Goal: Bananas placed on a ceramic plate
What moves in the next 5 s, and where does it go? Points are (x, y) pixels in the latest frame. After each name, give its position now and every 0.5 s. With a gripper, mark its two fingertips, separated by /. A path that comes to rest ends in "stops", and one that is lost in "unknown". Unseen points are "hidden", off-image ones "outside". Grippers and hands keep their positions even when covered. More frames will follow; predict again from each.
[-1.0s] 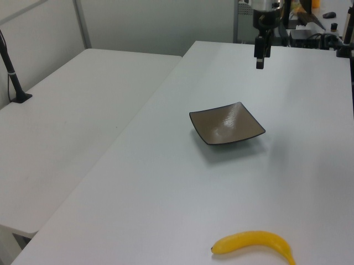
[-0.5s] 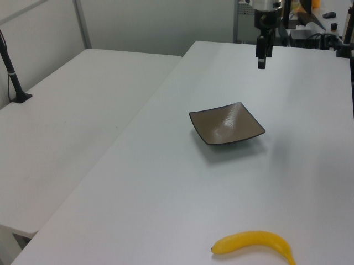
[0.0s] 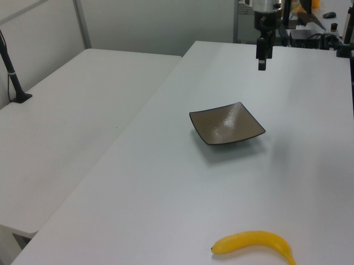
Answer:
yellow banana: (254, 242) (254, 242) (254, 242) (254, 242) (254, 242) (254, 242) (254, 242) (253, 243) (249, 246) (236, 226) (232, 176)
gripper: (269, 61)/(263, 71) (270, 68)/(265, 80) (267, 89)/(264, 102) (260, 118)/(256, 133) (256, 147)/(253, 164) (257, 176)/(254, 195) (262, 213)/(259, 236) (263, 232)/(260, 254) (258, 247)/(257, 255) (247, 232)/(245, 240) (240, 181)/(238, 188)

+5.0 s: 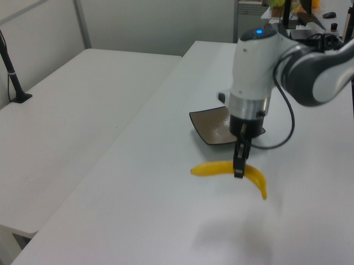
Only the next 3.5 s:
yellow banana: (232, 172) (230, 142) (227, 119) (228, 110) (230, 120) (231, 124) (230, 125) (229, 127)
gripper: (240, 175)/(238, 182) (239, 141)/(238, 147) (235, 115)/(234, 120) (237, 108)/(235, 114) (239, 101)/(234, 115) (246, 89)/(242, 105) (257, 66)/(250, 78) (261, 63)/(253, 73)

